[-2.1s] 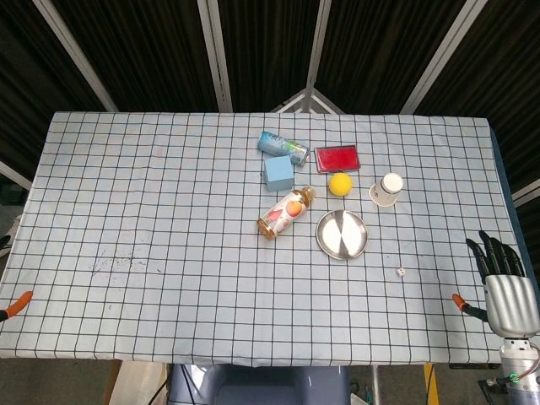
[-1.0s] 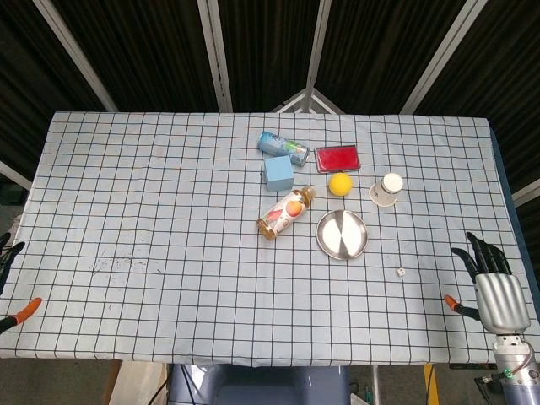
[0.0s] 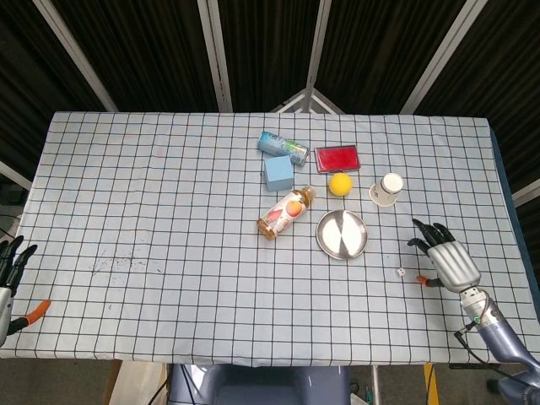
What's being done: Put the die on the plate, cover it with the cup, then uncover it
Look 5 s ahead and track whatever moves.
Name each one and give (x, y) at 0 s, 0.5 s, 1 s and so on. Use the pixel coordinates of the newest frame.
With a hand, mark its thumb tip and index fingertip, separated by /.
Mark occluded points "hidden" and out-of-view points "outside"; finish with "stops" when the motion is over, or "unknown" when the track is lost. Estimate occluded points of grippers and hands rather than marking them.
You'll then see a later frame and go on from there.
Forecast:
small white die: (401, 272) (401, 272) (401, 272) (401, 272) (401, 271) (401, 270) (401, 270) (402, 269) (388, 256) (353, 238) (340, 233)
left robot hand: (49, 301)/(36, 246) (51, 301)/(39, 246) (53, 301)/(42, 246) (55, 302)/(45, 247) (58, 304)/(49, 249) (60, 303)/(52, 249) (60, 302)/(53, 248) (61, 302)/(54, 248) (61, 302)/(55, 247) stops
right robot hand: (418, 278)/(408, 244) (406, 282)/(399, 258) (404, 281)/(399, 263) (403, 278)/(399, 264) (401, 276)/(399, 265) (401, 274)/(399, 266) (400, 275)/(398, 266) (402, 274)/(400, 266) (387, 260)/(385, 251) (351, 243)/(350, 233) (339, 238)/(337, 228)

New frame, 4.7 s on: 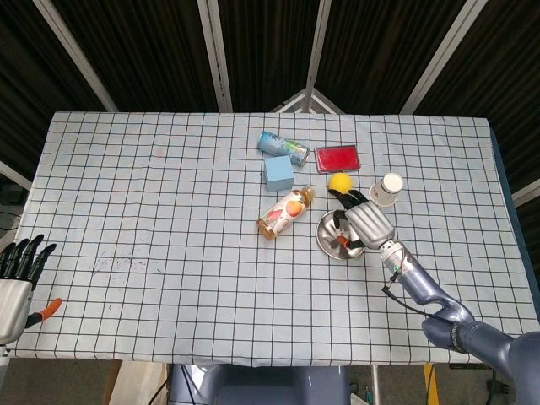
right robot hand: (338, 237)/(337, 227) (339, 239)/(337, 229) (343, 239)/(341, 229) (347, 240)/(344, 225) (353, 228)/(347, 201) (369, 213)/(362, 181) (385, 201)/(380, 168) (391, 197)/(387, 164) (390, 198)/(386, 169) (389, 198)/(384, 172) (391, 199)/(387, 175)

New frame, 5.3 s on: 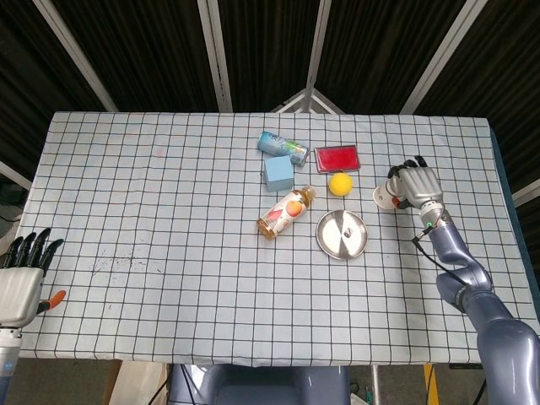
white paper cup: (390, 192) (391, 193) (386, 191) (369, 197) (355, 207) (349, 217) (351, 225) (345, 231) (335, 229) (329, 223) (330, 226)
right robot hand: (393, 199)/(389, 176) (396, 199)/(391, 178) (389, 198)/(385, 176) (375, 205)/(370, 182) (362, 215)/(353, 191) (357, 225)/(347, 202) (358, 234)/(349, 211) (351, 239)/(342, 217) (340, 238)/(331, 216) (333, 232)/(324, 210) (335, 235)/(326, 213)

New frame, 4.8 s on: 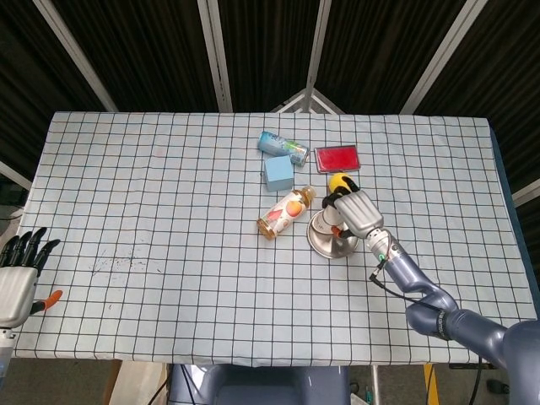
white paper cup: (327, 219) (333, 233) (323, 241) (317, 242) (320, 232) (325, 230) (333, 227) (341, 232) (335, 242) (325, 239) (333, 234)
round metal plate: (332, 234) (332, 235) (330, 239) (328, 242) (329, 242) (330, 241) (336, 239) (341, 240) (340, 244) (333, 247) (334, 242)
right robot hand: (332, 229)/(324, 207) (338, 241)/(328, 220) (329, 250)/(318, 228) (324, 250)/(313, 229) (326, 241)/(317, 219) (330, 239)/(321, 218) (338, 237)/(329, 216) (347, 242)/(337, 221) (339, 252)/(328, 232) (329, 248)/(319, 228) (337, 244)/(327, 224)

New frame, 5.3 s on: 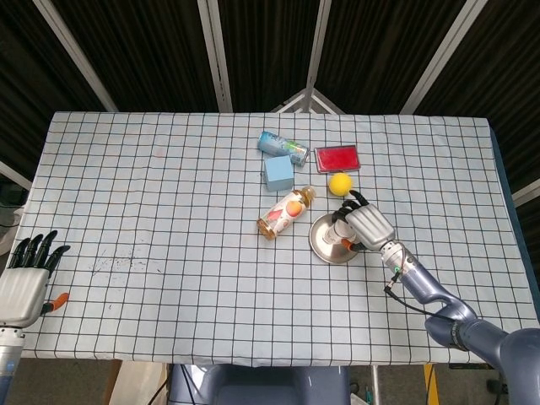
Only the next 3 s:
white paper cup: (339, 231) (335, 242) (334, 232) (367, 208) (389, 207) (392, 213) (392, 214)
right robot hand: (343, 241)/(333, 221) (339, 253)/(328, 232) (339, 242)/(329, 221) (370, 218)/(363, 197) (389, 216)/(383, 196) (390, 224)/(382, 182) (399, 231)/(392, 178)

